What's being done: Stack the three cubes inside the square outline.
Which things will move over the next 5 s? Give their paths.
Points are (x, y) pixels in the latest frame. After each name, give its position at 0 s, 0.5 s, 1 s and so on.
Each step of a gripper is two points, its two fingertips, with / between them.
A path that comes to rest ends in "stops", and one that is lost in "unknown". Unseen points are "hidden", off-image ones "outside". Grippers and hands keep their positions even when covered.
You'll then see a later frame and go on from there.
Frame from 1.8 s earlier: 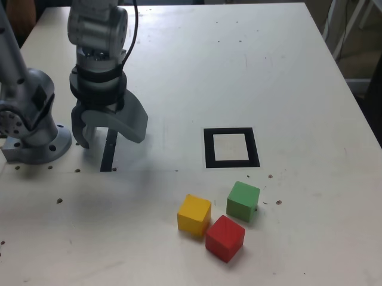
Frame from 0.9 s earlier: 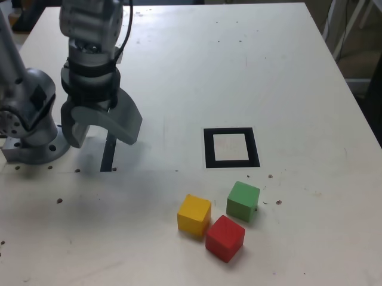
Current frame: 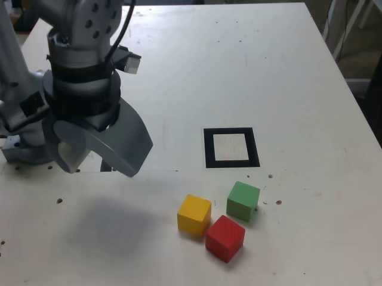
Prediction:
gripper: (141, 183)/(82, 161) (148, 210)/(80, 185) (176, 243)/(103, 218) (215, 269)/(134, 253) (249, 273)/(171, 266) (258, 261)/(189, 259) (255, 252)/(192, 251) (257, 255)/(192, 253) (257, 256)/(193, 255) (258, 260)/(195, 258) (261, 255)/(201, 254)

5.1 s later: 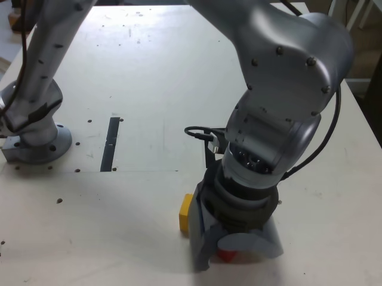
red cube: (226, 238) (224, 239) (218, 237) (210, 220) (212, 171) (214, 136) (217, 121) (227, 137) (229, 137) (230, 139) (232, 142)
gripper: (260, 254)/(203, 253) (243, 258)/(203, 256) (241, 253)/(202, 252) (236, 238)/(192, 235) (240, 189)/(197, 184) (243, 134)/(206, 128) (235, 143)/(203, 130) (243, 160)/(212, 146) (244, 159)/(214, 145) (249, 164)/(214, 145) (253, 167)/(212, 144)

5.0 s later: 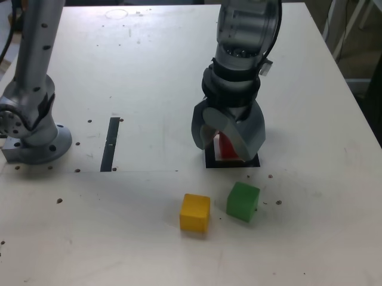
yellow cube: (195, 213) (195, 213) (195, 213) (195, 213) (195, 213) hidden (195, 213) (194, 213) (193, 213) (191, 213) (183, 168)
gripper: (253, 167)/(212, 144) (239, 150)/(188, 127) (205, 174)/(148, 158) (205, 199)/(142, 193) (203, 233)/(143, 221) (209, 246)/(150, 230) (217, 236)/(162, 221) (211, 234)/(164, 219) (210, 238)/(176, 227) (211, 233)/(179, 223) (200, 183)/(171, 174)

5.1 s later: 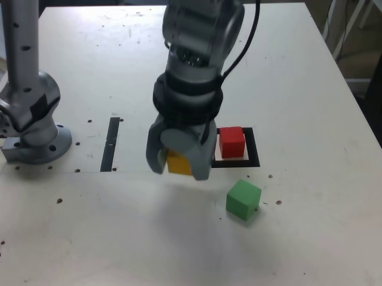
yellow cube: (181, 156) (214, 125) (228, 119) (234, 125) (235, 125) (236, 127) (235, 127) (235, 127) hidden hidden (235, 127)
gripper: (199, 175)/(170, 166) (229, 141)/(206, 137) (240, 134)/(217, 130) (244, 139)/(222, 136) (246, 139)/(223, 137) (270, 141)/(219, 134) (266, 131)/(212, 123) (284, 141)/(221, 119) (269, 200)/(219, 158) (263, 218)/(224, 180) (258, 218)/(231, 195)

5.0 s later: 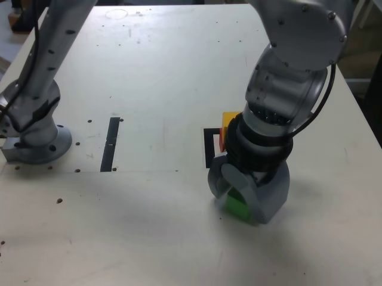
green cube: (243, 200) (234, 199) (237, 201) (227, 136) (232, 119) (237, 102) (237, 101) (236, 105) (237, 109) (234, 110) (234, 111)
gripper: (258, 218)/(231, 195) (248, 216)/(222, 195) (244, 215)/(226, 200) (239, 150)/(219, 138) (258, 87)/(238, 83) (247, 107)/(229, 103) (241, 114)/(224, 109) (241, 117)/(224, 112) (246, 120)/(227, 116) (242, 122)/(224, 117) (247, 124)/(223, 118)

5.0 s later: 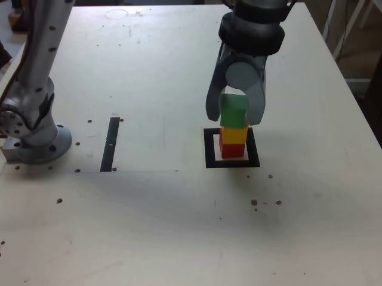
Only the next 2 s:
gripper: (247, 124)/(223, 118) (265, 128)/(225, 118) (276, 124)/(220, 110) (248, 88)/(188, 77) (186, 81)/(128, 71)

